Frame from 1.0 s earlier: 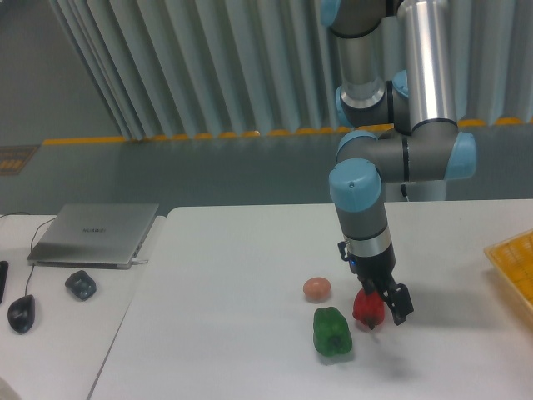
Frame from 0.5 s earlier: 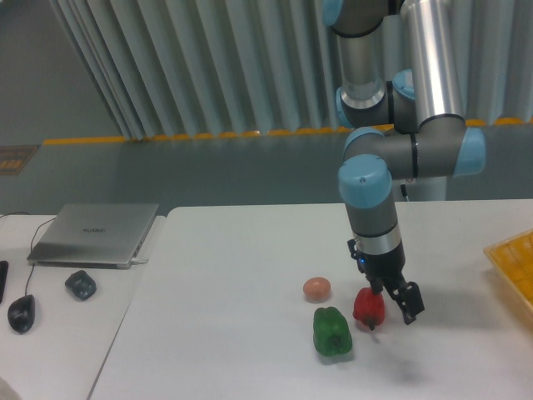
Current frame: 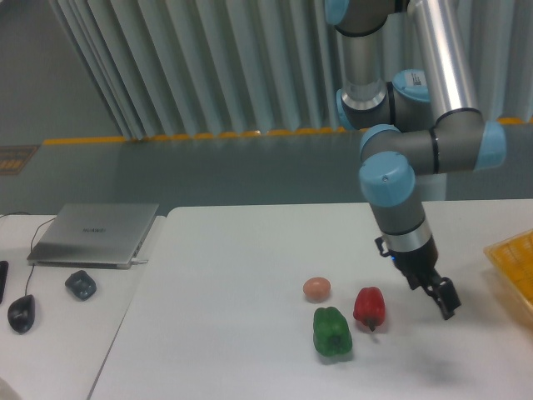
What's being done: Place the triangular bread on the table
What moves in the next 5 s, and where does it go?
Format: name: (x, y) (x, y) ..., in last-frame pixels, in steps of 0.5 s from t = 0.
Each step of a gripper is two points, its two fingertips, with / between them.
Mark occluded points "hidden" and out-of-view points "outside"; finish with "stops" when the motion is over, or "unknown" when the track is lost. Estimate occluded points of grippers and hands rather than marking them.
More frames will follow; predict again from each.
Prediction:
triangular bread: hidden hidden hidden hidden hidden hidden hidden hidden hidden (510, 267) (455, 270)
yellow basket: (516, 268) (516, 268) (516, 268) (516, 268) (516, 268) (517, 267) (519, 260) (521, 256) stops
gripper: (451, 314)/(420, 287) (502, 311)/(466, 284) outside/(515, 280) outside outside outside outside outside outside (505, 269)/(490, 257) (452, 272)/(439, 261)

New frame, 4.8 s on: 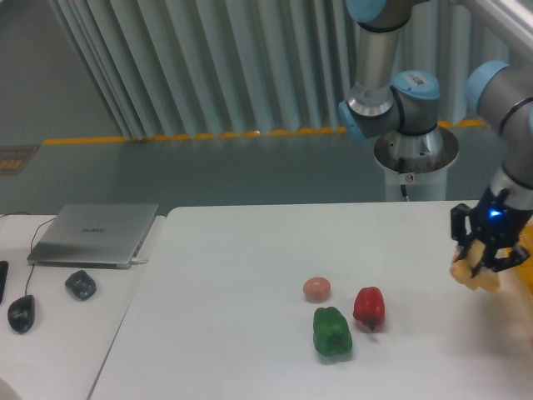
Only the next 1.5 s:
triangular bread: (475, 270) (430, 271) (405, 272) (380, 273)
gripper: (471, 273)/(456, 262) (427, 274)/(415, 261) (386, 271)/(376, 256) (402, 278)/(378, 246)

